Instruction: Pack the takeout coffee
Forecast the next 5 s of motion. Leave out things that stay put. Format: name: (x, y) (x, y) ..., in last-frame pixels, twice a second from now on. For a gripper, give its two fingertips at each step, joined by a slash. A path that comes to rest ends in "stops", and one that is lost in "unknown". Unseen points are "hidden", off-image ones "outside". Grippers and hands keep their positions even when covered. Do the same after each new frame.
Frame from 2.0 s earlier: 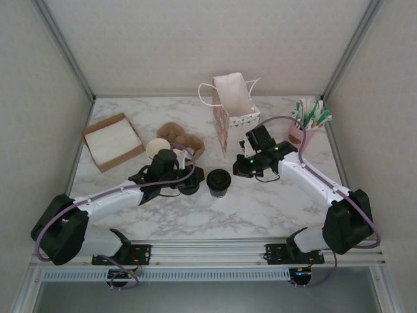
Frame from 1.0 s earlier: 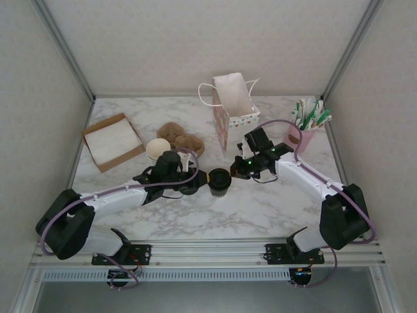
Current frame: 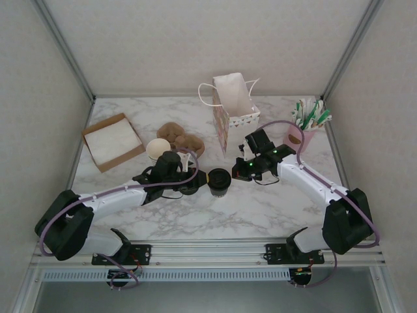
black lidded coffee cup: (219, 183) (218, 183) (218, 183) (218, 183) (218, 183) (218, 183) (216, 184) (212, 186) stops
robot's left gripper: (207, 179)/(208, 179) (206, 179)/(208, 179) (207, 179)/(208, 178) (206, 178)/(208, 178) (203, 173)/(208, 172) (188, 154)/(204, 151) (181, 152)/(197, 149) (181, 152)/(197, 148) (177, 149)/(194, 145) (168, 135)/(187, 132) (163, 122)/(183, 118)
robot's right gripper: (233, 177)/(233, 177) (230, 177)/(230, 177) (230, 178)/(230, 178) (229, 177)/(229, 177) (231, 175)/(232, 175) (219, 165)/(235, 169) (211, 171)/(226, 174) (205, 177)/(221, 179) (214, 170)/(233, 170) (222, 127)/(228, 125) (224, 104)/(231, 102)

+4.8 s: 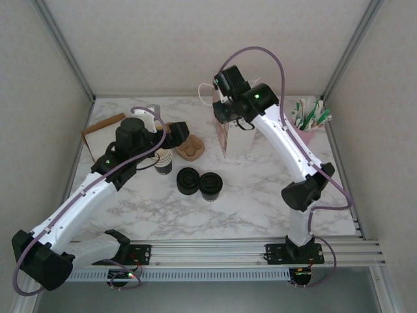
white paper bag: (235, 115) (235, 115) (235, 115) (244, 122) (253, 128) (266, 143) (274, 153) stops
robot's left gripper: (166, 127)/(185, 124) (161, 122)/(180, 118) (162, 122)/(181, 119) (162, 123)/(181, 119) (165, 123)/(183, 119) (168, 126)/(186, 123) (169, 131)/(186, 127) (168, 129)/(185, 124) (149, 117)/(165, 107) (149, 114)/(162, 101) (160, 122)/(171, 109)
robot's right gripper: (222, 113)/(228, 111) (227, 107)/(235, 104) (224, 109)/(231, 107) (225, 111)/(227, 111) (242, 116)/(242, 116) (264, 145)/(264, 145) (268, 159)/(271, 158) (263, 157)/(281, 154) (229, 149)/(249, 142) (181, 147)/(200, 139) (187, 144)/(206, 138)

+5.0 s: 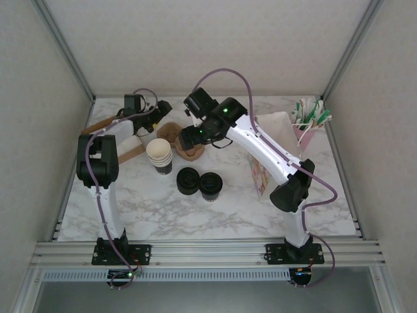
brown pulp cup carrier: (180, 141) (190, 145) (194, 147) (194, 147) (194, 147) (194, 147) (193, 147) (193, 147) stops
robot's left gripper: (160, 122)/(171, 109) (177, 123)/(188, 111) (178, 108)/(189, 96) (158, 119)/(165, 110) (154, 132)/(158, 127) (160, 137)/(163, 133) (164, 137)/(168, 133) stops
robot's right gripper: (187, 144)/(206, 138) (191, 142)/(210, 137) (192, 143)/(208, 139) (188, 143)/(201, 139) (188, 146)/(200, 142) (188, 146)/(198, 142) (190, 147)/(198, 144) (189, 147)/(198, 143) (188, 145)/(197, 142) stops

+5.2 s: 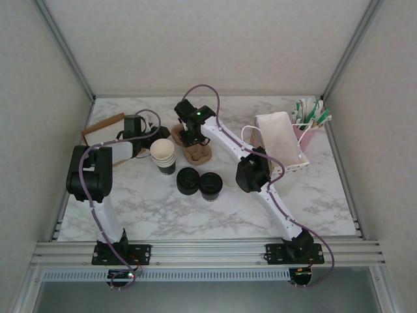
brown pulp cup carrier: (192, 144) (195, 145) (196, 145) (198, 144) (199, 143) stops
robot's left gripper: (168, 137)/(171, 134) (169, 136)/(172, 133) (171, 135)/(174, 131) (174, 133)/(176, 129) (182, 135)/(185, 131) (182, 132)/(186, 127) stops
robot's right gripper: (189, 143)/(195, 140) (192, 143)/(198, 141) (196, 140)/(201, 138) (195, 141)/(201, 140) (196, 142)/(202, 140) stops

